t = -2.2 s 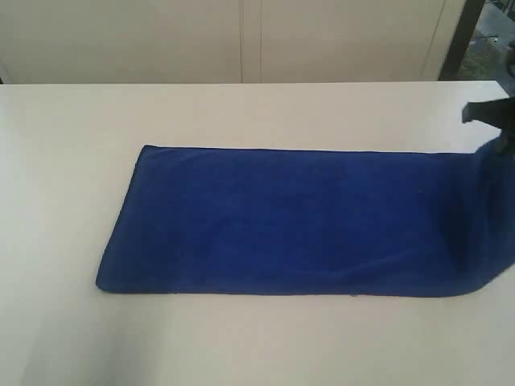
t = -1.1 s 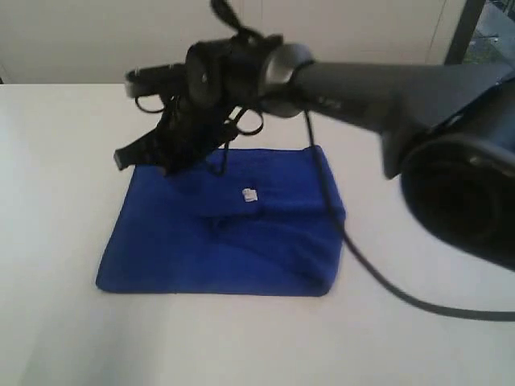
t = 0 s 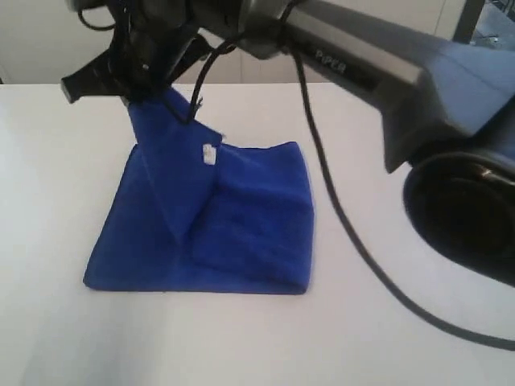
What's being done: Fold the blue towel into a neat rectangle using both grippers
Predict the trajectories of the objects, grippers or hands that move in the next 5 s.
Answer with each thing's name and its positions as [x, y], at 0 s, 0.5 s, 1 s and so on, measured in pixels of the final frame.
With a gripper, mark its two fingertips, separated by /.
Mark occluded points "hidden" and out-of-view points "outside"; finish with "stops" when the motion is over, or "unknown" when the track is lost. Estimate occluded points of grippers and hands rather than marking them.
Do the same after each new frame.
blue towel: [203, 209] [204, 220] [204, 220] [204, 220] [214, 215] [231, 208] [233, 209] [239, 202] [256, 202] [264, 208] [278, 216]
robot's right gripper: [128, 127]/[130, 127] [128, 219]/[137, 215] [149, 185]/[175, 168] [224, 224]/[239, 196] [242, 225]/[275, 211] [262, 212]/[297, 205] [243, 211]/[262, 189] [241, 212]/[268, 197] [261, 203]/[297, 202] [275, 187]/[309, 180] [350, 207]/[350, 207]

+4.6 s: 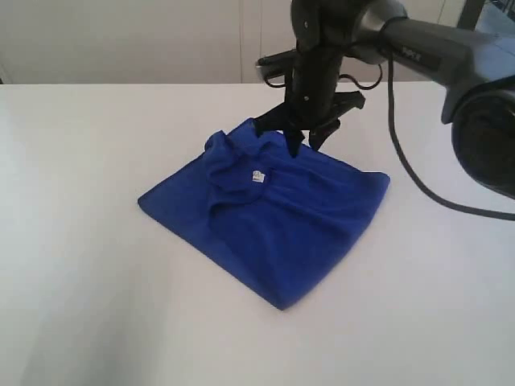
blue towel: [266, 209] [281, 217] [297, 225] [303, 228] [309, 231] [311, 232] [306, 227] [305, 220] [307, 216] [303, 214] [299, 211]
robot's right gripper: [287, 180]/[312, 173] [362, 220]/[362, 220] [406, 270]/[406, 270] [415, 250]/[416, 250] [284, 187]/[284, 187] [219, 205]/[219, 205] [208, 207]/[208, 206] [236, 174]/[236, 174] [253, 159]/[253, 159] [208, 169]/[208, 169] [207, 180]/[207, 180]

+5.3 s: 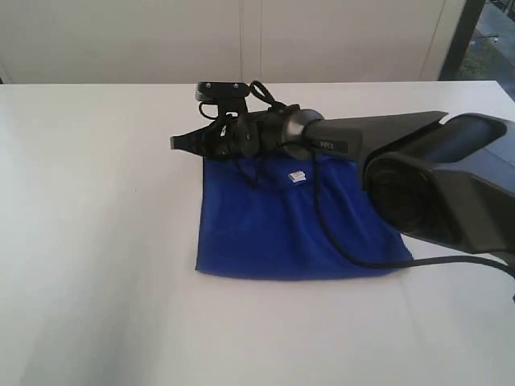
robot's right gripper: [206, 171]/[206, 171] [199, 136]/[199, 136] [335, 172]/[336, 172] [331, 187]/[333, 186] [312, 173]/[327, 171] [308, 187]/[322, 184] [260, 199]/[275, 193] [266, 193]/[281, 189] [301, 162]/[316, 161] [300, 174]/[315, 175] [303, 183]/[311, 183]

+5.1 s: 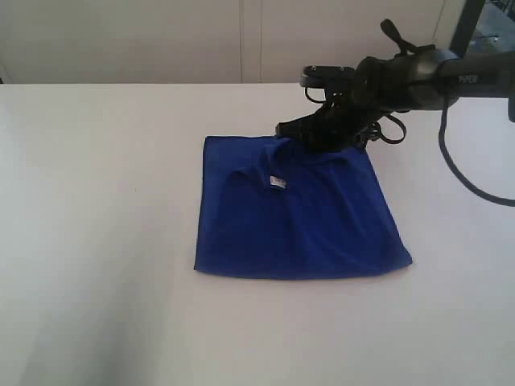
robot's left gripper: outside outside outside outside [183, 151]/[186, 151] [293, 137]/[295, 139] [316, 142]/[319, 146] [315, 140]/[334, 149] [317, 139]/[336, 148] [327, 149]/[330, 151] [292, 129]/[295, 130]
robot's right gripper: [306, 176]/[308, 176] [320, 156]/[321, 156] [331, 161]/[332, 160] [333, 164]/[334, 163] [335, 166]/[336, 166] [349, 164]/[350, 164] stops

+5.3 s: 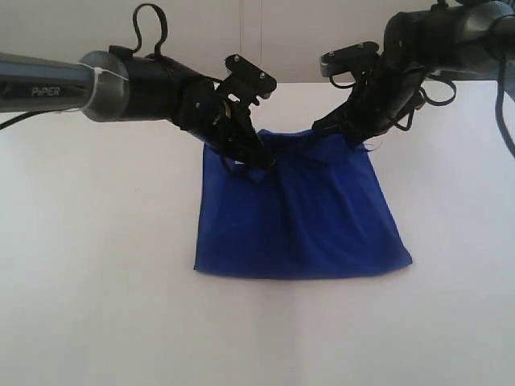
blue towel: [295, 207] [310, 216] [325, 224] [340, 232] [333, 236] [328, 241] [318, 237] [305, 222] [301, 213] [298, 203] [295, 196]
robot's left gripper: [278, 116]/[281, 118] [280, 104]/[283, 106] [284, 180]/[288, 183] [278, 193]/[282, 196] [272, 170]/[277, 174] [254, 128]/[259, 132] [263, 116]/[266, 119] [254, 78]/[258, 80] [245, 76]/[249, 78] [231, 39]/[234, 40] [237, 37]/[239, 38]
robot's right gripper: [348, 167]/[349, 166] [383, 144]/[384, 144] [509, 194]/[510, 193] outside outside outside [450, 173]/[451, 172] [413, 150]/[414, 149] [390, 138]/[391, 138] [374, 105]/[375, 105] [363, 93]/[364, 93]

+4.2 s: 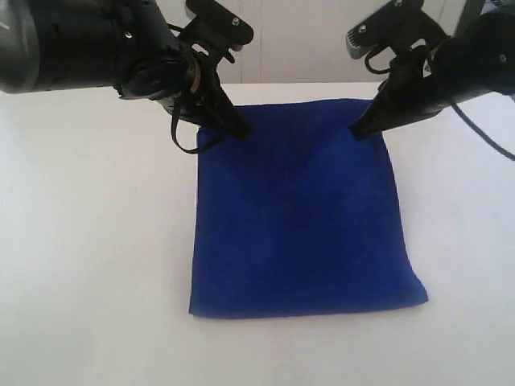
blue towel: [301, 211] [296, 197] [295, 197] [296, 200] stops
robot's left gripper: [244, 77]/[247, 78] [230, 54]/[233, 55] [242, 43]/[245, 44] [236, 85]/[239, 85] [239, 95]/[244, 98] [219, 96]/[243, 106] [192, 86]/[218, 95] [195, 115]/[197, 116] [214, 130]/[217, 131] [197, 174]/[200, 175] [212, 187]/[214, 189]
robot's right gripper: [384, 133]/[385, 132] [369, 115]/[370, 115] [359, 105]/[359, 104] [347, 129]/[347, 129] [339, 140]/[340, 139] [336, 148]/[358, 131] [374, 133]/[398, 124] [383, 153]/[383, 153] [393, 181]/[393, 181] [421, 213]/[421, 213] [409, 254]/[409, 253]

